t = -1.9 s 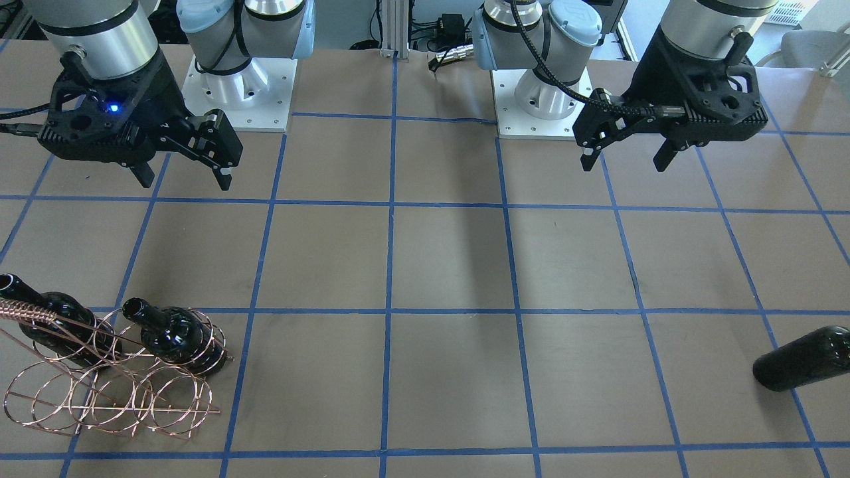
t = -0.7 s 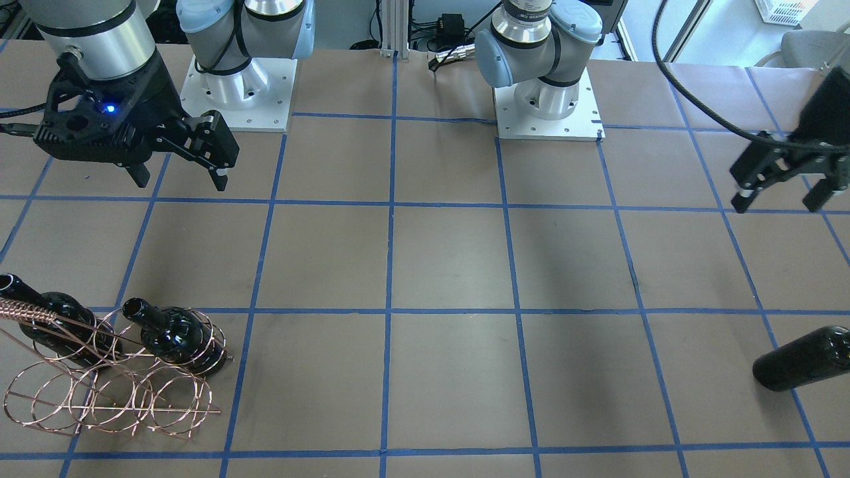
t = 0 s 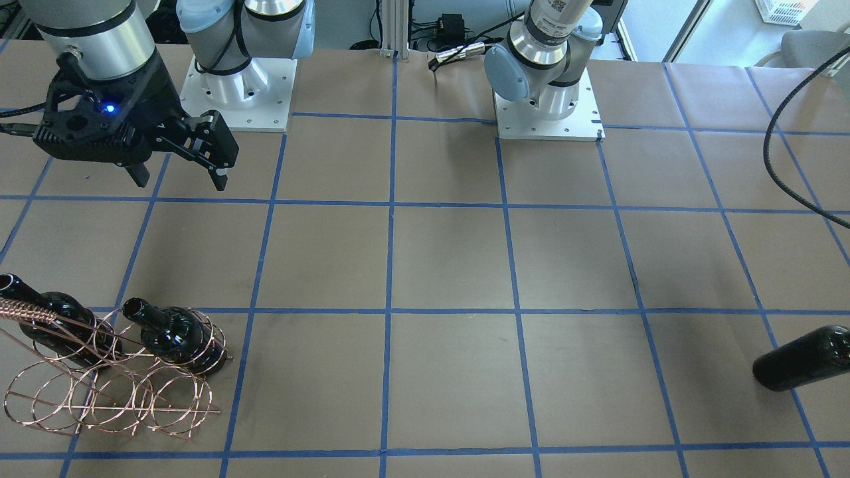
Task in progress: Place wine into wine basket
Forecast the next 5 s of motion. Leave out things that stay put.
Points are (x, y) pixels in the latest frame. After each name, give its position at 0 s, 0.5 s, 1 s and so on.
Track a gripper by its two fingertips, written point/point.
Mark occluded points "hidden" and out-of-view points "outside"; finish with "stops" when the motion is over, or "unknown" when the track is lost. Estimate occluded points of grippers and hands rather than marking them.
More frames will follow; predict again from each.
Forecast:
dark wine bottle: (813, 356) (813, 356) (813, 356) (813, 356) (813, 356) (813, 356) (754, 336) (696, 315) (635, 283) (574, 248) (542, 229)
robot's left gripper: outside outside outside outside outside outside outside/(848, 344) (773, 313)/(753, 315) (653, 276)/(634, 282) (588, 234)/(570, 242) (573, 202)/(558, 212)

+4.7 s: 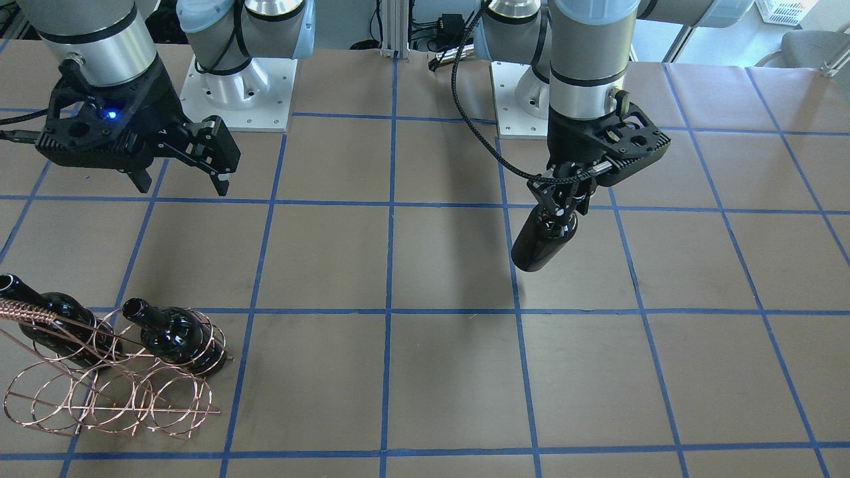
dark wine bottle: (547, 232) (539, 227) (530, 221) (522, 217) (518, 218) (515, 219) (511, 220) (511, 220) (511, 220) (509, 216) (507, 212)
robot's left gripper: (579, 213)/(562, 223) (569, 198)/(555, 208) (559, 193)/(547, 205) (553, 195)/(541, 206) (549, 201)/(537, 212) (542, 205)/(530, 216) (540, 204)/(528, 215) (541, 204)/(528, 215) (541, 203)/(528, 215) (545, 199)/(524, 217) (550, 195)/(521, 219)

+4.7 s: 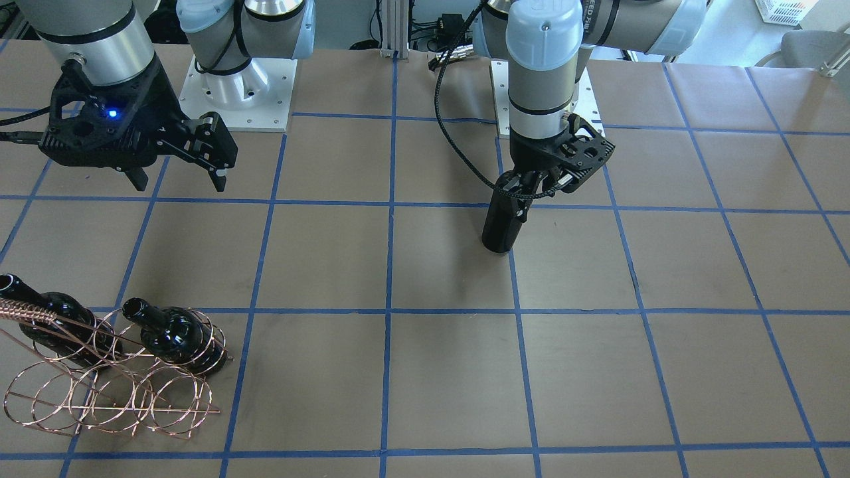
robot's left gripper: (547, 196)/(522, 219) (554, 194)/(521, 219) (592, 198)/(546, 218) (681, 203)/(622, 209) (661, 220)/(596, 212) (648, 217)/(580, 207) (690, 209)/(622, 202) (755, 200)/(689, 195) (761, 197)/(697, 192) stops
robot's right gripper: (218, 183)/(144, 182) (217, 184)/(143, 182) (219, 185)/(145, 184) (229, 192)/(156, 192) (320, 194)/(251, 194) (416, 177)/(353, 180) (420, 173)/(359, 177) (470, 163)/(411, 172) (510, 154)/(454, 159) (545, 153)/(490, 158) (551, 170)/(497, 174)

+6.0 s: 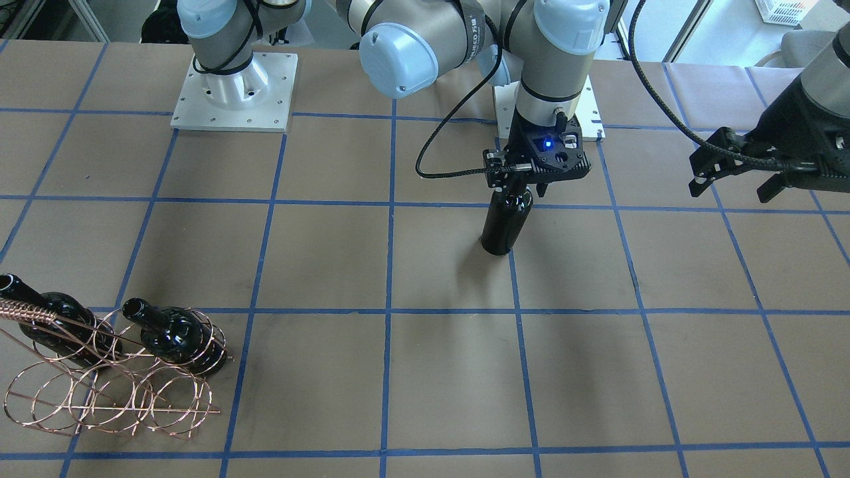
dark wine bottle: (507, 212) (507, 212) (507, 212) (509, 211) (510, 210) (506, 209) (489, 212) (471, 215) (401, 216) (315, 216) (230, 215)
robot's left gripper: (757, 198)/(694, 193) (757, 198)/(694, 193) (757, 198)/(694, 193) (757, 198)/(694, 192) (757, 198)/(694, 192) (756, 197)/(693, 192) (756, 198)/(693, 192) (755, 198)/(692, 192) (755, 198)/(692, 192) (749, 197)/(686, 191) (740, 197)/(678, 190)
robot's right gripper: (538, 191)/(502, 195) (534, 191)/(501, 195) (533, 188)/(500, 192) (529, 186)/(500, 189) (525, 186)/(507, 188) (530, 184)/(512, 186) (528, 184)/(510, 187) (498, 189)/(480, 192) (429, 203)/(409, 207) (329, 197)/(305, 203) (230, 177)/(203, 184)

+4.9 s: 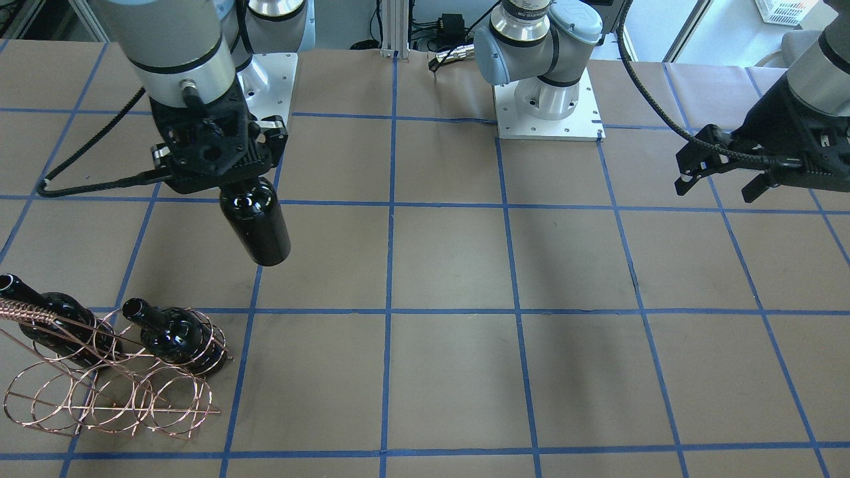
dark wine bottle: (254, 216) (169, 212) (107, 219) (90, 249) (74, 279) (78, 294) (84, 304) (91, 311) (98, 317) (104, 324) (109, 327)
robot's left gripper: (742, 197)/(680, 191) (737, 196)/(675, 189) (735, 195)/(674, 188) (711, 195)/(648, 189) (678, 194)/(615, 190) (609, 197)/(545, 197) (579, 196)/(516, 196) (598, 192)/(532, 194) (611, 193)/(546, 197) stops
robot's right gripper: (257, 182)/(231, 189) (154, 167)/(125, 174) (67, 166)/(36, 175) (41, 197)/(8, 207) (45, 239)/(13, 250) (48, 262)/(17, 274) (56, 269)/(26, 280) (63, 280)/(33, 292) (69, 292)/(40, 303) (75, 300)/(47, 311) (86, 300)/(59, 311)

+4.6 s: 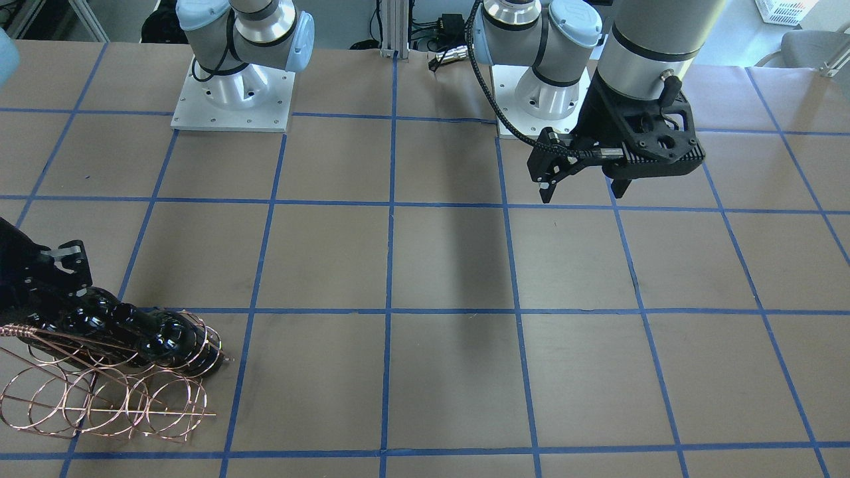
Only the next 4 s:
robot's right gripper: (77, 300)/(50, 311) (87, 300)/(60, 311) (97, 300)/(71, 310) (100, 295)/(67, 307) (106, 261)/(27, 285) (92, 196)/(3, 210) (135, 169)/(52, 166) (191, 151)/(113, 150) (205, 147)/(128, 149)

